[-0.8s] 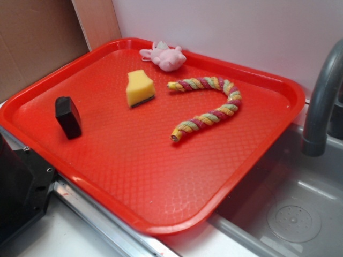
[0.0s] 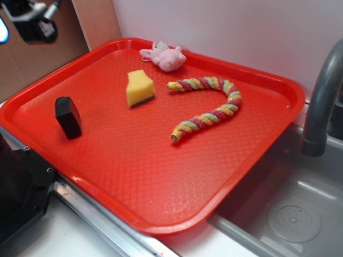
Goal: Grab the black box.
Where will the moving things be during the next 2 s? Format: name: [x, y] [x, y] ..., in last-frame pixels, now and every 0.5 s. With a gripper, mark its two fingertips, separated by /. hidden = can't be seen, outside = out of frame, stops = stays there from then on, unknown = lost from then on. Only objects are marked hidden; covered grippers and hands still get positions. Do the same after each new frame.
black box: [68, 117] [64, 120] [59, 123] [59, 113] [61, 95]
robot's right gripper: [11, 40]/[50, 40] [31, 82]/[75, 74] [39, 109]/[80, 103] [67, 126]/[103, 121] [66, 101]/[99, 102]

